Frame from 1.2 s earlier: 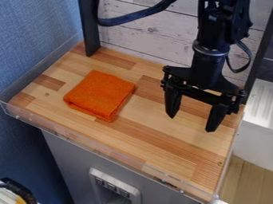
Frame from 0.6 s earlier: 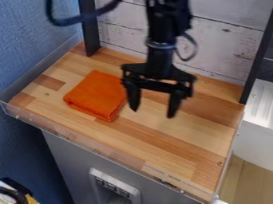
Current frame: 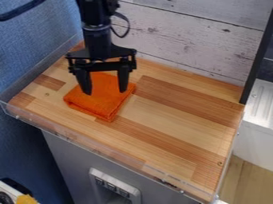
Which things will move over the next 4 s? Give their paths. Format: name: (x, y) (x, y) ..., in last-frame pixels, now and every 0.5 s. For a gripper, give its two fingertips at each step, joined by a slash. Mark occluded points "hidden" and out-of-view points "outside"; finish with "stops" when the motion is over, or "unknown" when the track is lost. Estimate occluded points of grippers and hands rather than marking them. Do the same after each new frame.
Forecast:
folded orange cloth: (100, 95) (100, 95) (100, 95) (100, 95) (100, 95) (100, 95) (100, 92) (98, 86) (96, 82)
black robot gripper: (89, 95)/(122, 92) (80, 82)/(112, 78) (86, 78)/(107, 75) (97, 82)/(105, 81) (106, 90)/(111, 89) (111, 97)/(116, 95) (110, 94)/(115, 94) (105, 88)/(110, 88) (103, 84)/(107, 84)

